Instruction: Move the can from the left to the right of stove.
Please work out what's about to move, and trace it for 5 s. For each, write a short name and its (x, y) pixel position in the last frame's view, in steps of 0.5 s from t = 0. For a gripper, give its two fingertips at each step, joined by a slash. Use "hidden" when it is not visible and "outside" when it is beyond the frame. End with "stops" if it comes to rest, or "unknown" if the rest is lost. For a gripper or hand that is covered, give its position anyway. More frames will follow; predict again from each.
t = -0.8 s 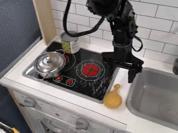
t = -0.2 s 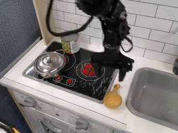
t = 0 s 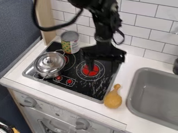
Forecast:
tin can with patterned label: (70, 42) (70, 42) (70, 42) (70, 42) (70, 42) (70, 42) (71, 42) (77, 47) (89, 52) (107, 60) (116, 66)
black robot gripper: (91, 71)/(114, 73) (66, 53)/(87, 51) (48, 42)/(67, 36) (41, 40)/(57, 33) (39, 40)/(52, 32) (45, 42)/(57, 33) (53, 44)/(64, 35) (64, 50)/(76, 42) (78, 54)/(91, 46) (95, 58)/(110, 51) (102, 60)/(118, 54)

